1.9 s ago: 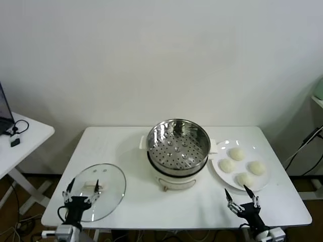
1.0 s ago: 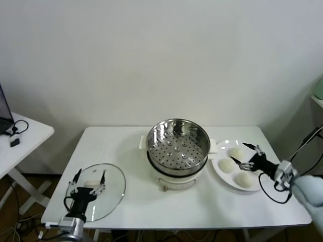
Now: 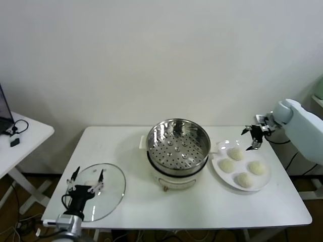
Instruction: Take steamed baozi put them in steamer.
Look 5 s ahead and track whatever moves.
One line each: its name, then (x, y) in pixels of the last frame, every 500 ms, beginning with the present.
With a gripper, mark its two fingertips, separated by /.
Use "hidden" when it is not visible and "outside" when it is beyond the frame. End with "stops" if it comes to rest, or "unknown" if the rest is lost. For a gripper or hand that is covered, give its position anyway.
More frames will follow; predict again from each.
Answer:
white baozi: (237, 154) (237, 154) (237, 154) (237, 154) (238, 152) (239, 140) (226, 111) (194, 115) (184, 128) (178, 136) (178, 136)
robot's left gripper: (79, 167)/(102, 169) (77, 168)/(99, 171) (76, 170)/(99, 172) (75, 171)/(98, 173) (75, 172)/(97, 174) (73, 173)/(96, 174) (74, 172)/(97, 173) (73, 173)/(96, 174) (72, 174)/(95, 176) stops
robot's right gripper: (242, 137)/(247, 152) (239, 146)/(244, 161) (238, 147)/(242, 162) (237, 149)/(240, 163) (238, 146)/(242, 160) (236, 130)/(242, 144) (216, 104)/(227, 117) (183, 114)/(198, 123) (171, 129)/(186, 133) (169, 135)/(185, 138) (172, 132)/(190, 134)

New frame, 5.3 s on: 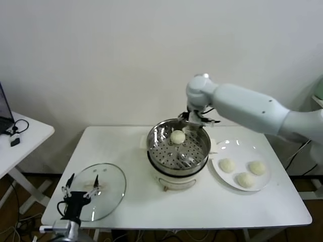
white baozi: (227, 165) (227, 165) (227, 165) (227, 165) (226, 165) (225, 164) (224, 152) (212, 127) (187, 116) (169, 135) (163, 145)
robot's left gripper: (74, 174)/(97, 175) (78, 171)/(101, 172) (75, 171)/(98, 172) (76, 173)/(98, 173) (75, 173)/(98, 173) (76, 173)/(98, 174) (75, 173)/(98, 173) (79, 171)/(102, 172) (79, 169)/(102, 170) (78, 169)/(101, 170) (76, 170)/(99, 171)
robot's right gripper: (185, 124)/(204, 130) (223, 126)/(234, 142) (234, 146)/(240, 162) (228, 156)/(232, 172) (226, 159)/(230, 175) (226, 160)/(229, 173) (225, 145)/(228, 157) (215, 111)/(216, 124) (185, 113)/(187, 126) (166, 133)/(169, 146) (162, 141)/(164, 154)

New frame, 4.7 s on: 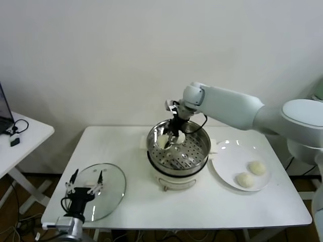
white baozi: (164, 142) (162, 148) stops
white baozi: (245, 179) (245, 179) (245, 179) (245, 179) (245, 179) (245, 179) (245, 179) (245, 179) (245, 179) (235, 163) (218, 138)
robot's right gripper: (163, 138)/(165, 150) (161, 143)/(164, 155) (162, 141)/(166, 156) (184, 129)/(191, 145) (227, 136)/(236, 153) (242, 158)/(251, 176) (245, 171)/(254, 188) (243, 173)/(252, 190) (242, 173)/(249, 188) (240, 162)/(249, 176) (223, 123)/(238, 133)

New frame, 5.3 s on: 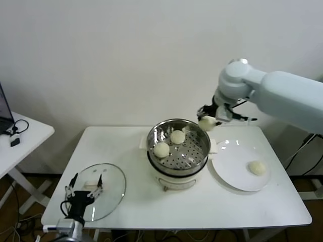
white baozi: (207, 123) (186, 147) (179, 160) stops
robot's right gripper: (201, 121)/(218, 126) (176, 146)/(193, 147) (170, 161)/(187, 160) (169, 166)/(188, 164) (170, 160)/(190, 159) (172, 153)/(192, 154) (204, 134)/(220, 147) (247, 139)/(256, 156) (259, 156)/(268, 172) (258, 160)/(265, 176) (256, 162)/(262, 177)

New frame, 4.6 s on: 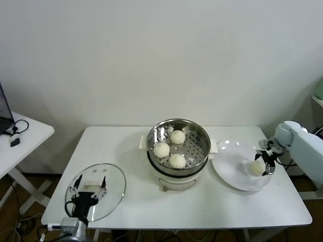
white baozi: (257, 168) (257, 167) (256, 163) (235, 128) (206, 121) (197, 136) (196, 141) (195, 146) stops
robot's left gripper: (82, 175)/(104, 176) (82, 175)/(104, 176) (81, 175)/(104, 176) (84, 171)/(106, 172) (87, 168)/(110, 169) (88, 167)/(110, 168) (88, 168)/(110, 170) (91, 168)/(113, 169) (91, 168)/(113, 169) (92, 165)/(114, 166) (91, 162)/(113, 164)
robot's right gripper: (257, 161)/(264, 177) (256, 162)/(262, 177) (256, 160)/(260, 173) (237, 127)/(240, 140) (209, 116)/(211, 129) (197, 131)/(199, 144) (194, 140)/(196, 152) (195, 142)/(197, 154) (193, 138)/(196, 153) (190, 130)/(191, 146) (192, 123)/(190, 140)

